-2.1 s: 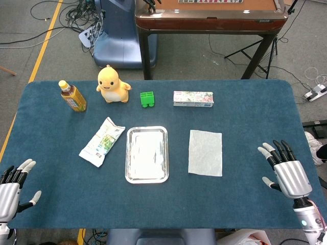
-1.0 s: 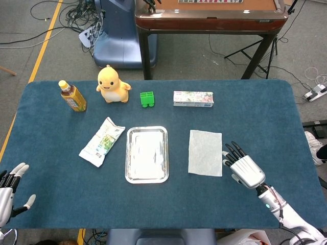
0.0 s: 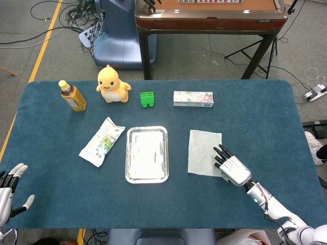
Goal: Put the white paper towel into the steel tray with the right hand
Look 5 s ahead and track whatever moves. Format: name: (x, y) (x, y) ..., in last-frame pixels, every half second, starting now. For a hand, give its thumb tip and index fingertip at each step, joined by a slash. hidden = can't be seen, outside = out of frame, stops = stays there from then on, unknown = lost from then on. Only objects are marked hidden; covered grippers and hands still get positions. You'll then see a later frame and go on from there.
white paper towel: (205, 153) (205, 153) (205, 153) (202, 151) (200, 147) (199, 145) (188, 138) (167, 140) (155, 151) (153, 153) (151, 154)
left robot hand: (33, 195)/(27, 166) (34, 195)/(28, 166) (32, 195)/(26, 166) (32, 195)/(25, 166) (31, 195)/(24, 166) (31, 195)/(24, 166) (30, 196)/(23, 166) (27, 198)/(20, 169) (26, 199)/(19, 170) (25, 200)/(17, 170) (24, 200)/(16, 170)
right robot hand: (221, 174)/(216, 166) (224, 174)/(218, 164) (220, 172)/(214, 163) (215, 170)/(209, 161) (210, 165)/(204, 157) (209, 159)/(204, 151) (197, 147)/(193, 138) (173, 146)/(166, 137) (166, 161)/(159, 155) (165, 165)/(159, 159) (164, 166)/(159, 161)

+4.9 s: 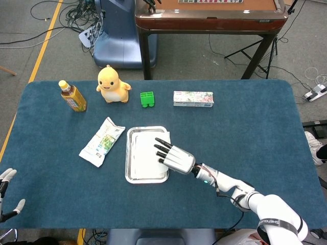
right robot hand: (165, 166)/(159, 161) (162, 166)/(157, 161) (160, 165)/(154, 161) (159, 165)/(153, 160) (157, 164)/(151, 158) (155, 164)/(147, 158) (159, 164)/(147, 155) (162, 167)/(143, 153) (165, 168)/(143, 149) (169, 163)/(148, 142) (192, 157)/(176, 132)

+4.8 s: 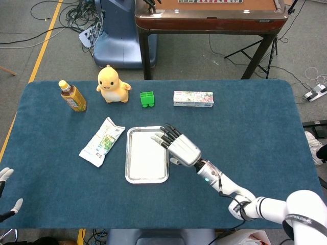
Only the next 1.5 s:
left robot hand: (21, 199)/(13, 170) (24, 195)/(16, 166) (29, 192)/(22, 162) (33, 190)/(26, 161)
right robot hand: (171, 159)/(152, 137) (216, 154)/(205, 127) (249, 164)/(242, 134) (259, 170)/(256, 138)

